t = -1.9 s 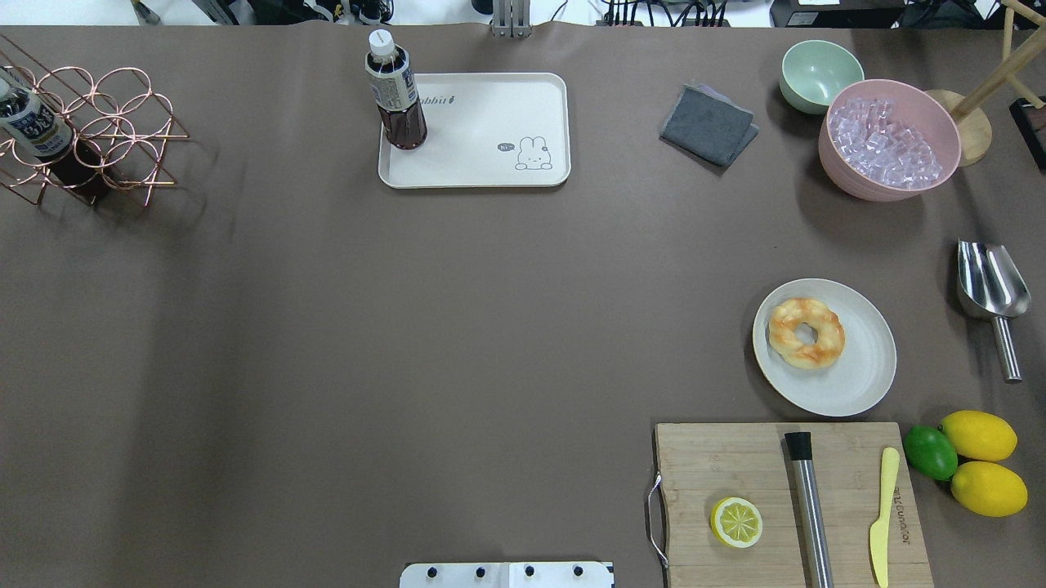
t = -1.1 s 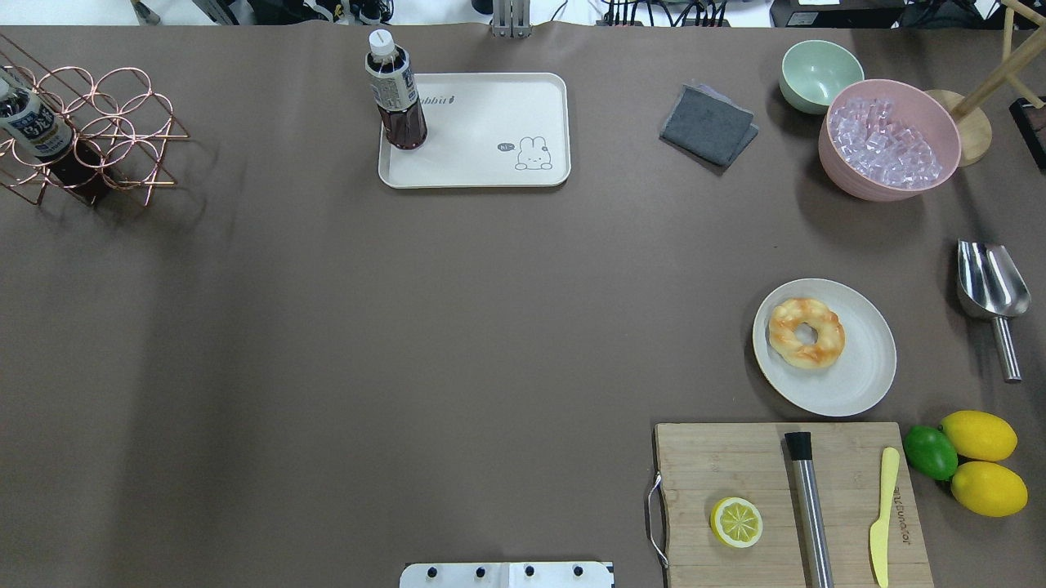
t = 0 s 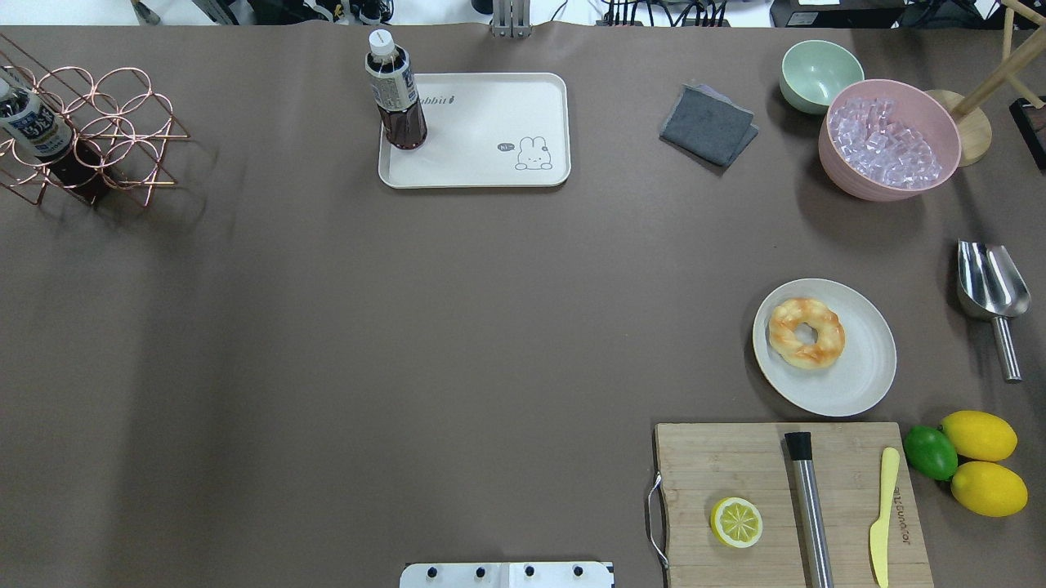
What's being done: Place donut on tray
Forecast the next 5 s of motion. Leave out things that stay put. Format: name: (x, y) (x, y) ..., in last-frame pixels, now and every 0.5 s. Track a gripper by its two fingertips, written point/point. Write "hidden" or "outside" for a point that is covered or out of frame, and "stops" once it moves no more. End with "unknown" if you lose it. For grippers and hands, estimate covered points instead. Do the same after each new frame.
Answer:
black robot gripper: outside outside outside outside outside (927, 283)/(930, 287) (894, 305)/(898, 309) (866, 325)/(871, 328) (859, 332)/(863, 336) stops

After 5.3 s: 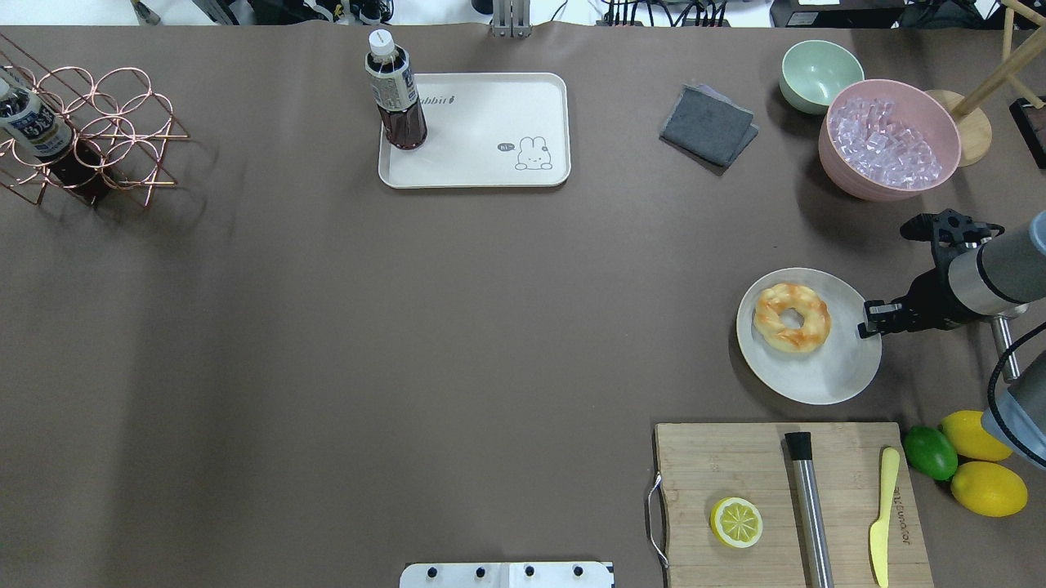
white round plate: (809, 336) (674, 239) (537, 155) (505, 131) (497, 112) (498, 102) (497, 106) (494, 116) stops
golden donut: (791, 317) (669, 223) (543, 140) (514, 118) (508, 101) (509, 92) (508, 96) (505, 106) stops
black robot gripper: (860, 330)/(863, 333) (734, 251)/(737, 256) (583, 188)/(586, 192) (539, 172)/(542, 177) (526, 157)/(529, 161) (525, 147)/(528, 152) (537, 135)/(542, 139) (615, 138)/(623, 143) (778, 185)/(784, 190) (941, 232)/(946, 237) outside

